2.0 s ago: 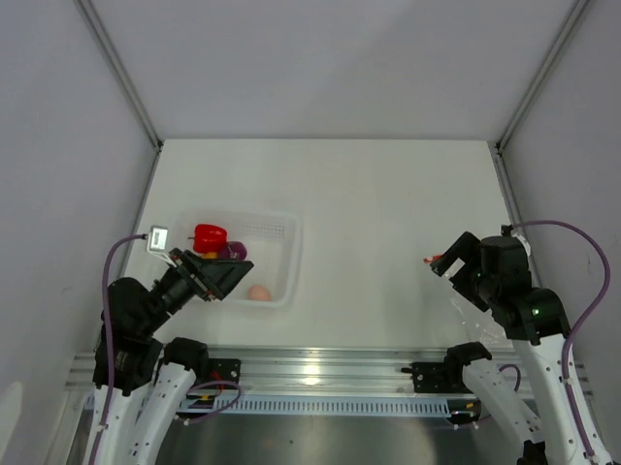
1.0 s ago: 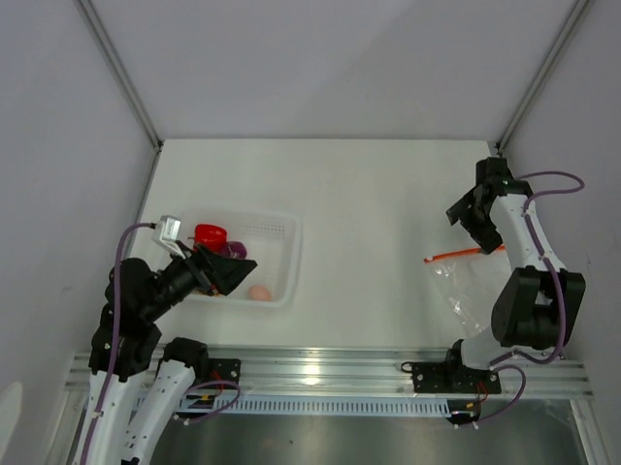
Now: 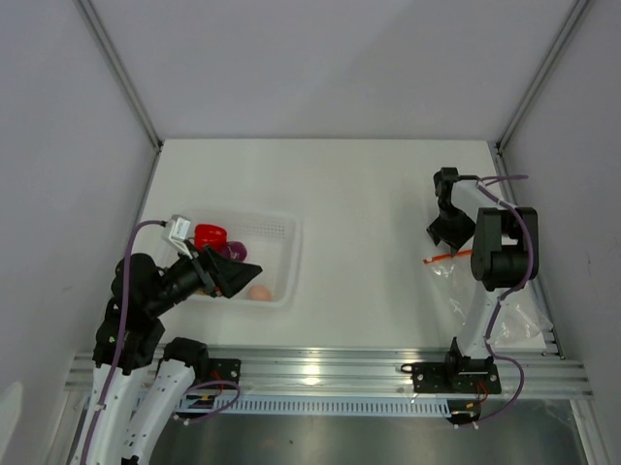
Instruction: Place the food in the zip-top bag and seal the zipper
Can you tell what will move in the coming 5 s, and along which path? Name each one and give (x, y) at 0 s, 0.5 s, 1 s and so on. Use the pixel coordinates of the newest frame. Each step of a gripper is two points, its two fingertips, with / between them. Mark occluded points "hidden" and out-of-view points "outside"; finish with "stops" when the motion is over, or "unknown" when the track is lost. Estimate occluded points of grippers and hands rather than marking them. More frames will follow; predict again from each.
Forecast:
clear zip-top bag with orange zipper: (487, 294) (487, 295) (487, 295) (493, 303) (502, 312) (503, 313) (503, 313) (506, 322) stops
robot's left gripper: (241, 261)/(260, 265) (243, 263)/(262, 268) (245, 264)/(263, 269) (245, 264)/(263, 270) (260, 267)/(273, 272) (266, 269)/(278, 276) (266, 272)/(278, 280) (266, 273)/(278, 281) (269, 273)/(280, 281) (279, 277)/(288, 285) (281, 278)/(290, 286)
robot's right gripper: (440, 245)/(454, 255) (443, 246)/(459, 257) (443, 254)/(460, 263) (447, 262)/(457, 266) (448, 263)/(448, 263) (443, 273)/(456, 277) (445, 285)/(459, 288) (459, 301)/(459, 301) (435, 279)/(435, 279) (440, 263)/(469, 281) (457, 289)/(479, 314)

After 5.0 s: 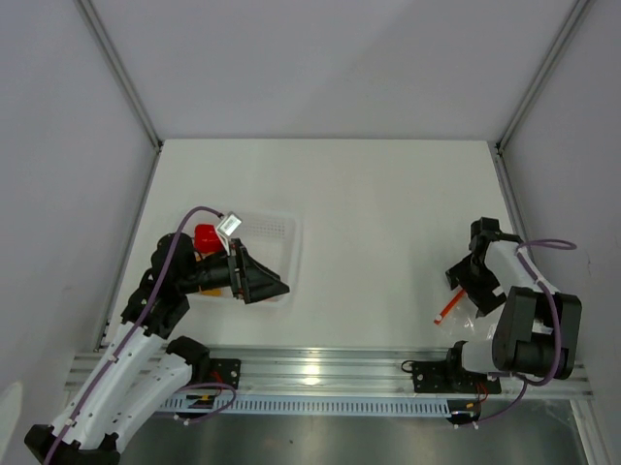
clear zip-top bag with orange zipper: (506, 322) (494, 310) (473, 291) (453, 281) (444, 275) (408, 256) (367, 255) (345, 268) (337, 269) (326, 266) (322, 266)
robot's left gripper: (281, 278)/(290, 286) (281, 278)/(290, 286) (280, 279)/(289, 288) (280, 279)/(290, 287) (280, 279)/(290, 287) (287, 279)/(296, 284) (295, 274)/(308, 279) (301, 268)/(313, 270) (309, 265)/(309, 265) (299, 265)/(299, 265) (299, 269)/(299, 269)
robot's right gripper: (455, 290)/(478, 315) (425, 282)/(449, 303) (391, 268)/(414, 281) (393, 270)/(402, 275) (400, 271)/(400, 271) (365, 250)/(365, 250) (330, 275)/(330, 275) (317, 281)/(317, 281) (317, 281)/(317, 281) (308, 270)/(321, 268) (293, 251)/(305, 249)

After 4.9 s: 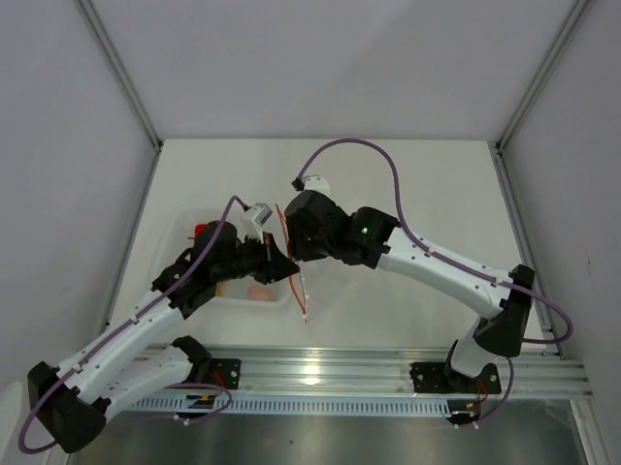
clear zip-top bag with orange zipper: (321, 266) (323, 265) (327, 264) (352, 268) (357, 265) (359, 259) (364, 254) (368, 255) stops
robot's left gripper: (299, 268)/(299, 268) (299, 268)/(299, 268) (297, 267)/(297, 267) (305, 266)/(305, 266) (304, 263)/(320, 274) (265, 242)/(292, 247) (236, 264)/(270, 259) (237, 279)/(270, 275) (237, 291)/(269, 288) (247, 299)/(271, 296) (251, 293)/(271, 291)
robot's right gripper: (290, 250)/(304, 247) (301, 256)/(309, 255) (322, 263)/(322, 263) (369, 246)/(369, 246) (358, 254)/(358, 254) (356, 250)/(356, 250) (360, 245)/(360, 245) (362, 246)/(362, 246) (361, 248)/(361, 248) stops

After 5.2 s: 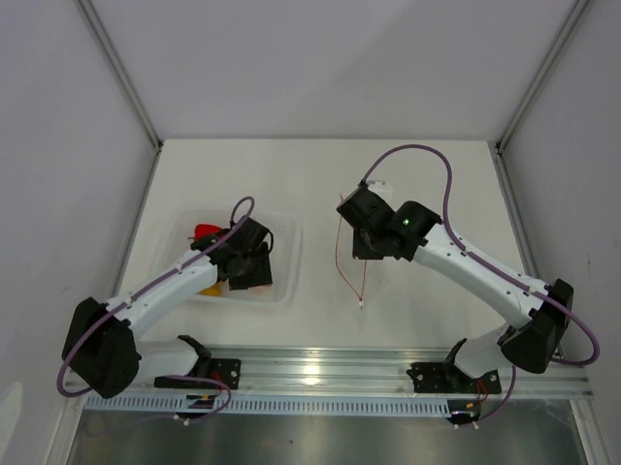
clear zip-top bag with orange zipper: (370, 260) (365, 262) (359, 264) (352, 264) (349, 265) (352, 265) (354, 265) (355, 266) stops
peach-coloured egg: (259, 285) (275, 250) (311, 250) (326, 250) (333, 254) (349, 265) (364, 275) (368, 277) (372, 276) (376, 275) (378, 275)
robot's left gripper: (249, 286)/(269, 283) (264, 251)/(280, 251) (314, 250)/(323, 252) (323, 253)/(334, 251) (316, 253)/(335, 253) (308, 242)/(330, 247) (236, 229)/(267, 220) (219, 256)/(248, 238) (226, 263)/(248, 239) (224, 271)/(243, 245) (223, 276)/(239, 252)
robot's right gripper: (362, 251)/(362, 251) (354, 254)/(354, 254) (343, 257)/(343, 257) (338, 258)/(338, 258) (338, 257)/(338, 257) (341, 259)/(341, 259) (346, 259)/(346, 259) stops

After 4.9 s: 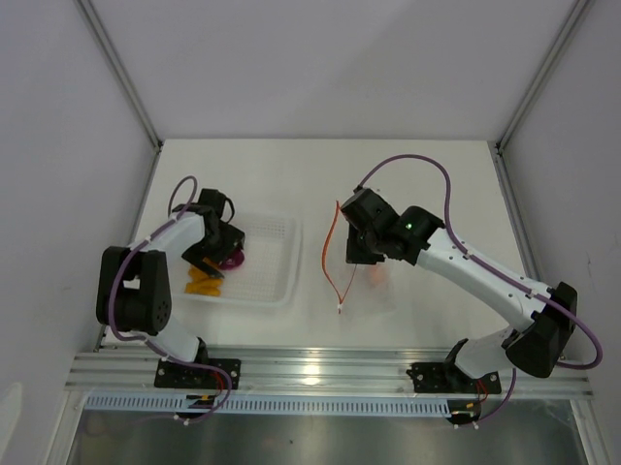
clear zip-top bag with orange zipper: (359, 264) (360, 264) (360, 264) (356, 265) (355, 265) (352, 269) (350, 271) stops
peach-coloured egg: (377, 275) (378, 275) (378, 275) (374, 276) (371, 277) (372, 282) (372, 286) (372, 286) (367, 285) (360, 285) (360, 286)
purple onion: (230, 256) (231, 243) (262, 226) (312, 239) (323, 250) (325, 257) (323, 256) (323, 256) (324, 259) (351, 289) (355, 294)
robot's left gripper: (222, 276)/(240, 250) (224, 264)/(240, 242) (261, 229)/(278, 217) (324, 242)/(331, 246) (331, 255)/(343, 257) (321, 258)/(340, 258) (319, 257)/(340, 256) (319, 258)/(340, 257) (317, 256)/(340, 256) (315, 253)/(339, 253) (307, 240)/(328, 246)

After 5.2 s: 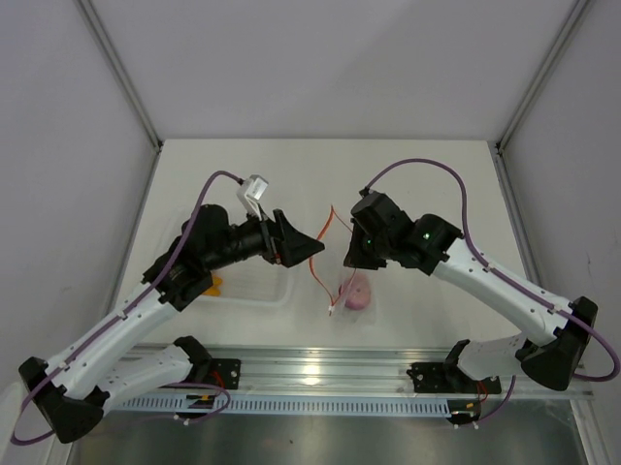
clear zip-top bag with orange zipper: (347, 270) (350, 270) (352, 269) (353, 269) (353, 270) (355, 270) (357, 270) (359, 270) stops
peach-coloured egg: (360, 287) (362, 288) (364, 288) (366, 287) (366, 287) (367, 289) (370, 289) (372, 289) (374, 289) stops
purple onion: (355, 294) (358, 295) (360, 295) (361, 295) (361, 297) (362, 299) (365, 299) (367, 299) (369, 299) stops
red bell pepper: hidden hidden (210, 238) (210, 238) (209, 239) (208, 239) (207, 240) (219, 235) (259, 227) (299, 234) (334, 251)
robot's left gripper: (303, 237)/(323, 244) (273, 231)/(299, 229) (214, 237)/(241, 218) (193, 265)/(218, 241) (194, 252)/(215, 226) (196, 254)/(214, 229) (196, 252)/(211, 231) (212, 249)/(226, 231) (238, 220)/(254, 205) (312, 244)/(318, 247) (325, 254)/(336, 256)
robot's right gripper: (345, 262)/(345, 262) (348, 262)/(348, 262) (350, 260)/(350, 260) (352, 260)/(352, 260) (353, 261)/(353, 261) stops

